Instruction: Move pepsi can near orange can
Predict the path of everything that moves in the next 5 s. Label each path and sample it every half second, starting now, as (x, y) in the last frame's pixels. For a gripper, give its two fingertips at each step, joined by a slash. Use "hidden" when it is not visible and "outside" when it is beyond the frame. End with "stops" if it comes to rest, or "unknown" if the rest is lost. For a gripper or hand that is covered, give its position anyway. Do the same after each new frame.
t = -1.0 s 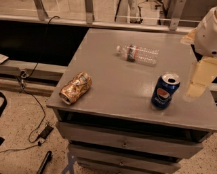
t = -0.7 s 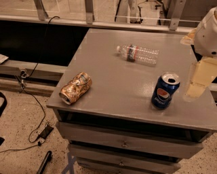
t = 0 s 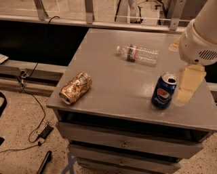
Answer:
blue Pepsi can: (165, 90) (165, 90) (165, 90) (165, 90) (165, 89) (158, 81) (140, 73) (126, 70) (125, 69) (114, 69) (103, 72)
robot gripper: (179, 104)/(171, 49) (175, 105)/(168, 55) (172, 106)/(166, 61) (168, 104)/(164, 66) (165, 97)/(163, 72) (159, 87)/(157, 63) (142, 80)/(140, 55) (127, 77)/(126, 52) (126, 76)/(125, 52) (116, 76)/(114, 53) (105, 79)/(103, 57)

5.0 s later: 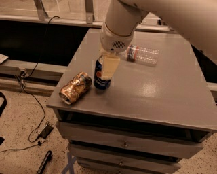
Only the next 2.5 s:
robot gripper: (105, 79)/(103, 57) (102, 80)/(100, 59) (102, 79)/(99, 58) (102, 81)/(100, 53) (105, 87)/(101, 49) (106, 88)/(102, 47)

